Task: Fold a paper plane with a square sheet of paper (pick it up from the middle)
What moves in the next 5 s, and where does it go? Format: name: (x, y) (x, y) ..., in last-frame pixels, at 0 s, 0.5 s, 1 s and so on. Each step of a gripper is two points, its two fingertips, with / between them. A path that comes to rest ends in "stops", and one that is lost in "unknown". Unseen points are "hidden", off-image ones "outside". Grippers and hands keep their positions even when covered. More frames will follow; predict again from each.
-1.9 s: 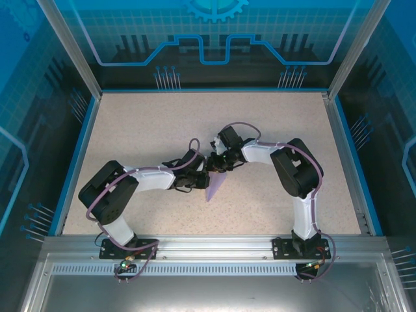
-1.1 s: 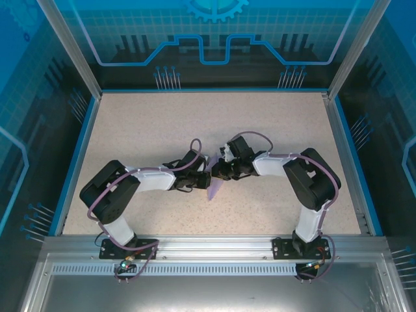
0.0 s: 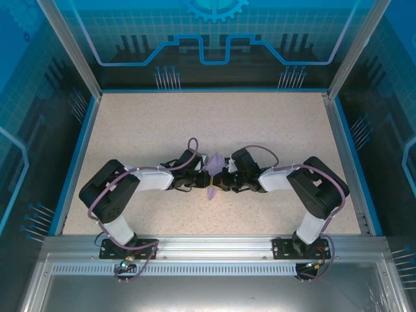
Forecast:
robot's right gripper: (211, 184)/(211, 184) (212, 187)/(212, 187) (212, 189)/(212, 189) (211, 192)/(211, 192) (209, 190)/(209, 190) (208, 193)/(208, 193) (208, 195)/(208, 195) (210, 198)/(210, 198) (218, 195)/(218, 195) (217, 173)/(217, 173) (219, 169)/(219, 169)

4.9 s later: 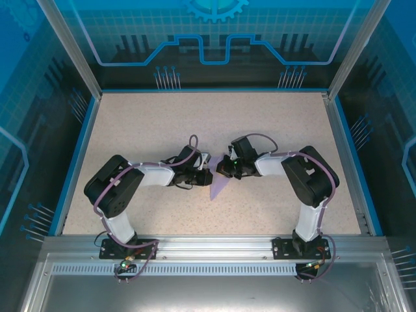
folded purple paper: (219, 173) (219, 173) (220, 172) (220, 172) (219, 172) (216, 175) (214, 177) (212, 177) stops
robot's left gripper: (210, 180)/(211, 181) (209, 179)/(210, 179) (209, 179)/(210, 179) (209, 179)/(210, 179) (209, 178)/(210, 178) (209, 178)/(210, 178) (203, 182)/(206, 183) (196, 181)/(204, 182) (194, 183)/(203, 184) (196, 186)/(201, 186) (195, 187)/(200, 187)
robot's right gripper: (217, 171)/(217, 171) (223, 166)/(223, 166) (223, 159)/(223, 159) (223, 158)/(223, 158) (232, 150)/(232, 150) (231, 150)/(231, 150) (216, 167)/(216, 167) (215, 169)/(216, 169) (215, 167)/(219, 169) (210, 174)/(215, 177) (204, 174)/(209, 177)

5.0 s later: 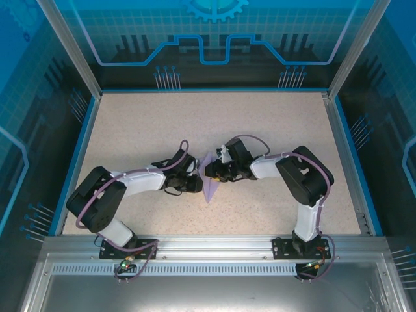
folded purple paper: (210, 175) (207, 175) (205, 170) (202, 153) (200, 148) (200, 145) (202, 147) (203, 147) (201, 145) (194, 136) (199, 142)
robot's left gripper: (194, 187)/(200, 187) (189, 183)/(198, 184) (184, 181)/(196, 180) (183, 172)/(195, 166) (189, 172)/(197, 161) (194, 171)/(200, 160) (197, 165)/(200, 160) (197, 165)/(198, 163) (197, 163)/(197, 163) (189, 153)/(190, 153) (191, 158)/(191, 158)
robot's right gripper: (204, 175)/(209, 177) (203, 176)/(205, 177) (201, 171)/(201, 171) (200, 155)/(200, 155) (199, 149)/(199, 149) (199, 145)/(199, 145) (199, 147)/(199, 147) (199, 147)/(199, 147) (200, 146)/(201, 148) (216, 139)/(220, 143) (239, 139)/(245, 143)

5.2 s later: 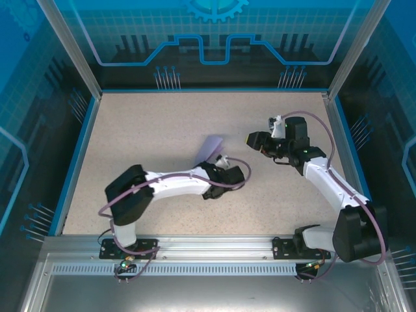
folded purple paper: (208, 154) (217, 170) (218, 170) (218, 174) (218, 175) (218, 177) (221, 178) (223, 178) (224, 177) stops
robot's left gripper: (198, 168)/(198, 168) (208, 181)/(210, 186) (212, 185)/(220, 198) (187, 179)/(202, 186) (173, 180)/(188, 179) (176, 181)/(191, 180) (182, 182)/(196, 181) (193, 184)/(206, 183) (203, 182)/(214, 179) (210, 178)/(220, 175) (216, 176)/(223, 174)
robot's right gripper: (246, 140)/(252, 144) (247, 145)/(253, 148) (232, 153)/(238, 157) (216, 163)/(220, 164) (203, 178)/(206, 178) (212, 184)/(214, 183) (218, 190)/(219, 190) (220, 190)/(221, 190) (223, 189)/(223, 189) stops

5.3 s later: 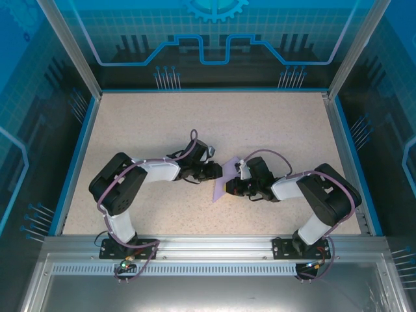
robot's left gripper: (217, 176)/(222, 175) (217, 175)/(218, 175) (216, 175)/(216, 175) (218, 175)/(220, 175) (215, 182)/(219, 182) (218, 185)/(220, 185) (216, 186)/(217, 186) (217, 187)/(218, 188) (218, 188)/(219, 188) (219, 187)/(219, 187) (221, 186)/(222, 187)

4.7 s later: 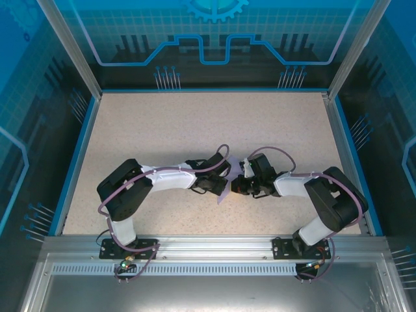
robot's right gripper: (231, 188)/(231, 188) (231, 188)/(231, 188) (230, 187)/(230, 187) (230, 187)/(230, 187) (230, 187)/(230, 187) (232, 182)/(232, 182) (230, 179)/(233, 181) (233, 177)/(237, 180) (233, 180)/(237, 184) (231, 179)/(234, 181) (232, 181)/(232, 181)

